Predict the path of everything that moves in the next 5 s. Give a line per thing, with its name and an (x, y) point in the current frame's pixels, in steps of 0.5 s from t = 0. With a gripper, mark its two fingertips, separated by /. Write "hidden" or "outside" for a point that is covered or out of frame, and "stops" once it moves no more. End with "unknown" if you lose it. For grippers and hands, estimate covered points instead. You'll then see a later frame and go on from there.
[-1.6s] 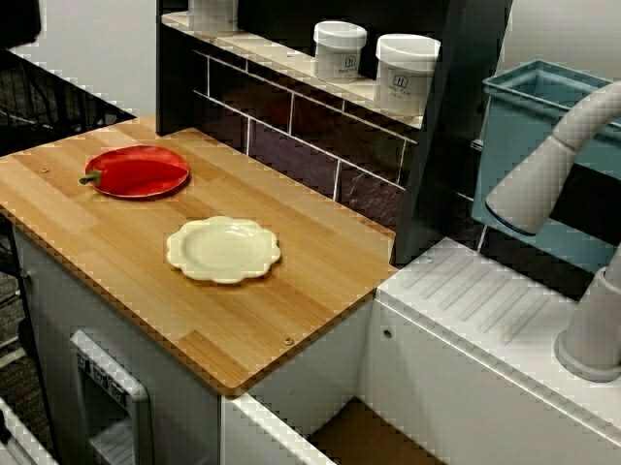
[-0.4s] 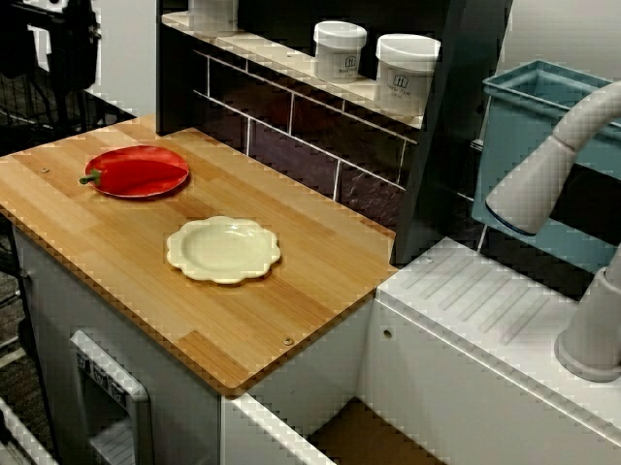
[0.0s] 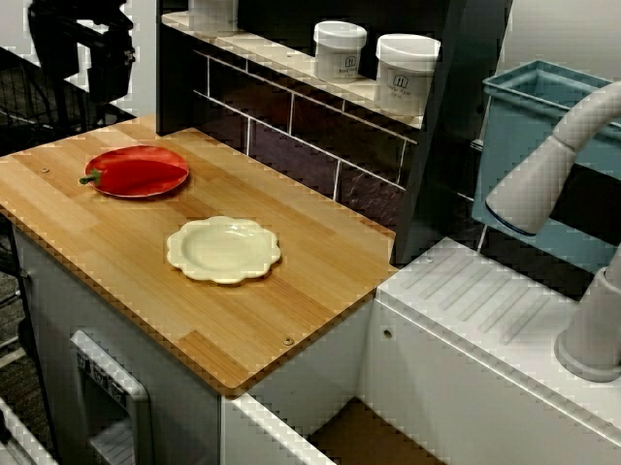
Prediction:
red chili pepper: (132, 175) (132, 175) (132, 175) (132, 175) (132, 175) (132, 175) (132, 175) (131, 174) (131, 173) (140, 152) (164, 136)
black robot gripper: (62, 77)/(105, 100) (54, 72)/(96, 96) (47, 68)/(86, 92) (56, 83)/(93, 107) (76, 110)/(110, 134) (95, 132)/(126, 156) (98, 152)/(125, 173) (99, 173)/(127, 195) (106, 177)/(129, 197) (115, 161)/(135, 177) (137, 149)/(157, 163)

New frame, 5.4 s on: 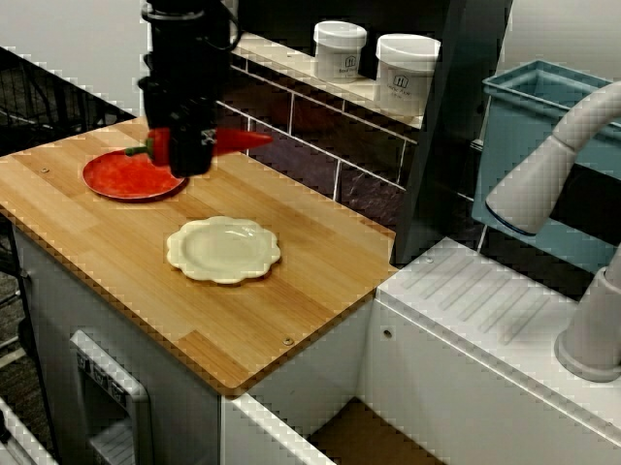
red chili pepper: (197, 143) (228, 187) (221, 192) (213, 197) (208, 211) (204, 227) (201, 237) stops
black robot gripper: (170, 159)/(189, 174) (200, 197)/(220, 217) (192, 201)/(212, 220) (184, 204)/(204, 224) (180, 207)/(202, 232) (177, 210)/(203, 241) (174, 213)/(200, 248) (144, 176)/(175, 205) (115, 158)/(147, 185) (93, 147)/(125, 171) (84, 145)/(117, 169)

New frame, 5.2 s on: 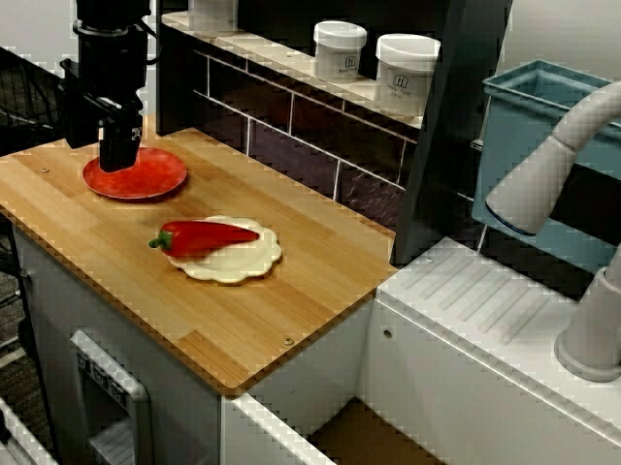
red chili pepper: (201, 237) (201, 237) (201, 237) (201, 237) (201, 237) (201, 237) (201, 237) (201, 238) (201, 238) (201, 239) (191, 223)
black robot gripper: (82, 145)/(115, 170) (82, 147)/(114, 172) (82, 149)/(114, 174) (88, 156)/(118, 184) (106, 165)/(133, 193) (129, 168)/(156, 196) (164, 184)/(191, 216) (178, 200)/(204, 232) (177, 214)/(200, 241) (175, 227)/(196, 251) (164, 221)/(184, 240)

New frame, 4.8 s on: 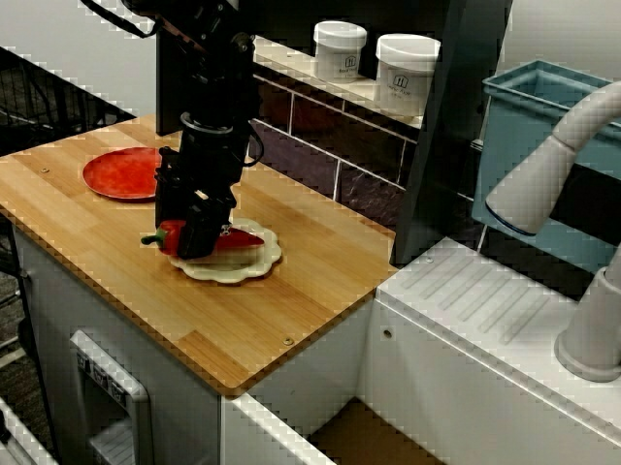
red chili pepper: (201, 239) (177, 198) (154, 157) (133, 131) (119, 127) (116, 147) (126, 169) stops
black robot gripper: (174, 235)/(193, 257) (149, 198)/(170, 216) (124, 161)/(147, 175) (104, 137)/(128, 149) (91, 132)/(116, 144) (89, 144)/(114, 158) (95, 151)/(125, 168) (98, 158)/(126, 178) (108, 156)/(127, 177) (119, 152)/(128, 172) (115, 150)/(126, 169)

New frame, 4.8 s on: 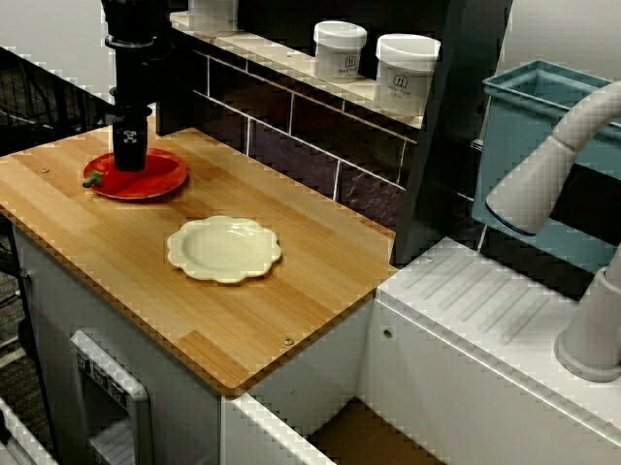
red chili pepper: (129, 171) (129, 171) (129, 171) (129, 171) (129, 171) (129, 171) (127, 171) (129, 146) (154, 126) (184, 159) (213, 192)
black robot gripper: (126, 150)/(129, 170) (99, 150)/(121, 168) (85, 148)/(119, 165) (89, 145)/(124, 162) (98, 150)/(133, 167) (108, 159)/(140, 175) (112, 168)/(136, 183) (116, 144)/(140, 158) (144, 129)/(167, 141) (176, 160)/(196, 175) (207, 192)/(226, 209)

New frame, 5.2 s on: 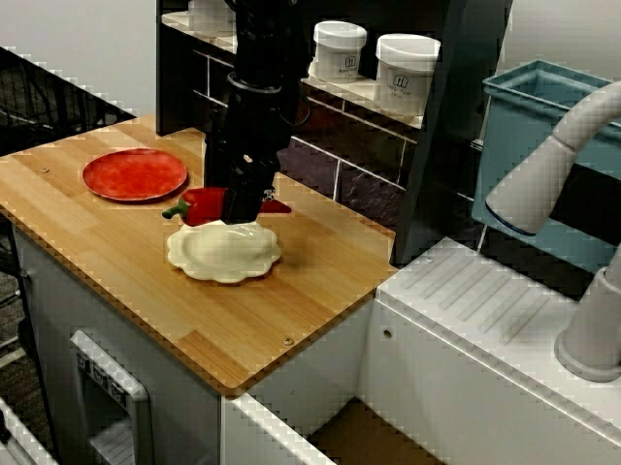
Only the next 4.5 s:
red chili pepper: (225, 205) (223, 220) (221, 235) (220, 247) (221, 247) (221, 247) (222, 248) (213, 232) (199, 205) (187, 183)
black robot gripper: (220, 204)/(238, 223) (214, 204)/(234, 226) (207, 203)/(229, 229) (204, 206)/(225, 236) (215, 224)/(221, 257) (217, 226)/(219, 260) (215, 236)/(216, 269) (205, 227)/(207, 256) (187, 204)/(191, 226) (173, 186)/(179, 202)

